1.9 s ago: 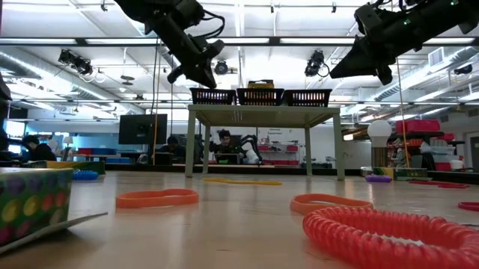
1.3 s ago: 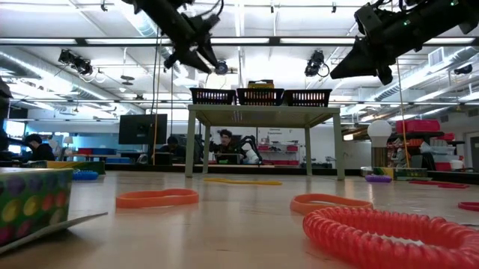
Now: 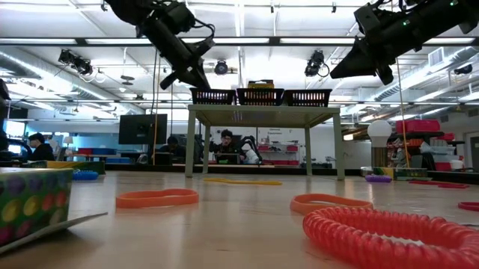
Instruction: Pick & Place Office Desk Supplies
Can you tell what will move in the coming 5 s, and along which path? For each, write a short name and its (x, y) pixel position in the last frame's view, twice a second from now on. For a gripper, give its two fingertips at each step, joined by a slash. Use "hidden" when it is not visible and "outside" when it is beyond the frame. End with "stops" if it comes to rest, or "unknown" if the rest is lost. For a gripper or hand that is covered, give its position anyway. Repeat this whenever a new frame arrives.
robot's left gripper: (208, 89)/(210, 87) (211, 84)/(216, 80) (198, 75)/(208, 71) (206, 70)/(212, 69) (211, 65)/(212, 69) (148, 65)/(148, 64) (29, 56)/(10, 33) (8, 143)/outside outside (31, 114)/outside (15, 189)/outside

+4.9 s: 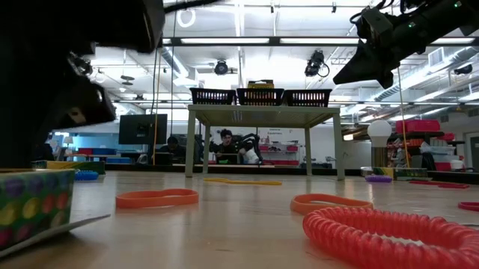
yellow and green crayon box: (16, 210) (24, 214) (52, 220) (52, 220) (56, 222) (63, 212) (126, 195) (153, 195) (153, 195) (153, 195) (139, 199)
robot's left gripper: (10, 173)/outside (10, 181)/(7, 179) (104, 54)/(104, 54) (71, 81)/(59, 63) (80, 172)/(49, 137) (58, 186)/(54, 182) (136, 89)/(136, 89) (182, 60)/(182, 60) (127, 75)/(127, 75) (45, 133)/(44, 132) (41, 136)/(39, 135)
robot's right gripper: (334, 81)/(334, 81) (334, 81)/(334, 81) (333, 81)/(334, 81) (333, 80)/(333, 80) (334, 81)/(334, 81) (334, 81)/(334, 82) (334, 81)/(334, 81) (334, 79)/(334, 80) (337, 106)/(339, 117) (234, 86)/(259, 123) (199, 171)/(221, 187)

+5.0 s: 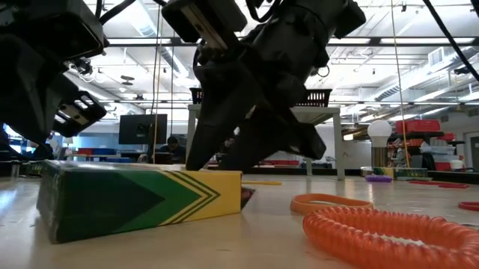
yellow and green crayon box: (139, 199) (159, 177) (218, 142) (247, 118) (253, 140) (247, 146) (242, 146) stops
robot's left gripper: (41, 136)/(39, 135) (100, 120)/(100, 120) (134, 102)/(130, 88) (154, 118)/(151, 96) (153, 124)/(151, 106) (150, 127)/(147, 109) (150, 127)/(147, 109) (150, 128)/(147, 109) (148, 125)/(144, 107) (172, 82)/(172, 82) (162, 86)/(162, 85)
robot's right gripper: (199, 171)/(221, 187) (210, 150)/(211, 150) (249, 109)/(249, 109) (254, 90)/(254, 90) (255, 118)/(255, 118) (247, 123)/(247, 119) (242, 125)/(242, 112) (238, 127)/(239, 106) (235, 35)/(244, 39) (251, 60)/(256, 71) (235, 110)/(243, 116)

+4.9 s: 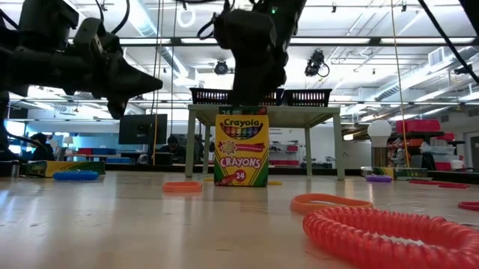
yellow and green crayon box: (241, 146) (242, 146) (257, 68) (263, 64) (263, 74) (263, 75) (267, 53) (288, 51) (279, 39) (263, 52) (257, 69)
robot's left gripper: (162, 84)/(162, 84) (160, 94)/(160, 93) (161, 96)/(161, 96) (161, 102)/(161, 101) stops
robot's right gripper: (236, 104)/(246, 112) (238, 133)/(242, 135) (248, 32)/(249, 37) (265, 60)/(265, 61) (259, 62)/(260, 63) (264, 72)/(263, 72) (261, 51)/(261, 53) (282, 30)/(282, 35) (287, 45)/(287, 50) (259, 46)/(260, 46) (257, 61)/(258, 60)

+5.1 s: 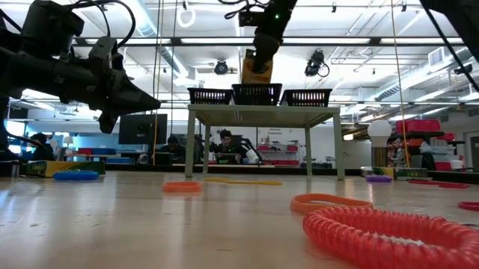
yellow and green crayon box: (257, 72) (258, 79) (260, 87) (258, 96) stops
robot's left gripper: (160, 105)/(160, 105) (160, 105)/(160, 105) (160, 105)/(160, 105) (160, 105)/(160, 104) (161, 101)/(161, 101) (183, 79)/(183, 79) (154, 92)/(154, 92) (81, 147)/(83, 145) (83, 173)/(84, 174) (114, 139)/(114, 139) (206, 34)/(206, 34)
robot's right gripper: (256, 69)/(257, 67) (256, 78)/(257, 75) (258, 81)/(259, 75) (258, 63)/(259, 63) (257, 75)/(258, 76) (264, 52)/(264, 52) (298, 51)/(298, 51) (302, 56)/(302, 56) (301, 55)/(301, 56) (300, 52)/(300, 52) (286, 20)/(285, 26)

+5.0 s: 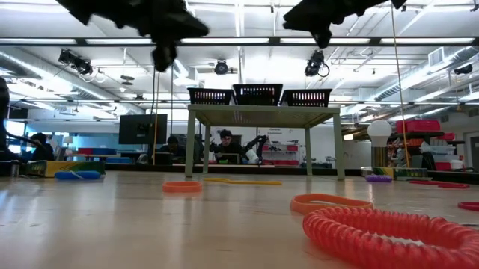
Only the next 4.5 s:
blue spiral band: (78, 176) (78, 176) (78, 176) (108, 156) (186, 103) (231, 68) (254, 64) (275, 73) (296, 83) hidden
robot's left gripper: (206, 34)/(206, 34) (141, 120)/(142, 119) (79, 170)/(88, 169) (88, 175)/(88, 175) (202, 94)/(203, 93) (238, 65)/(238, 64) (248, 55)/(248, 54) (231, 43)/(236, 30) (224, 35)/(225, 33) (219, 51)/(219, 50)
robot's right gripper: (286, 20)/(285, 26) (280, 27)/(278, 41) (277, 22)/(275, 36) (277, 23)/(276, 37) (274, 32)/(281, 54) (242, 44)/(252, 65) (244, 47)/(249, 58) (271, 38)/(272, 40) (299, 85)/(301, 86) (302, 75)/(312, 83)

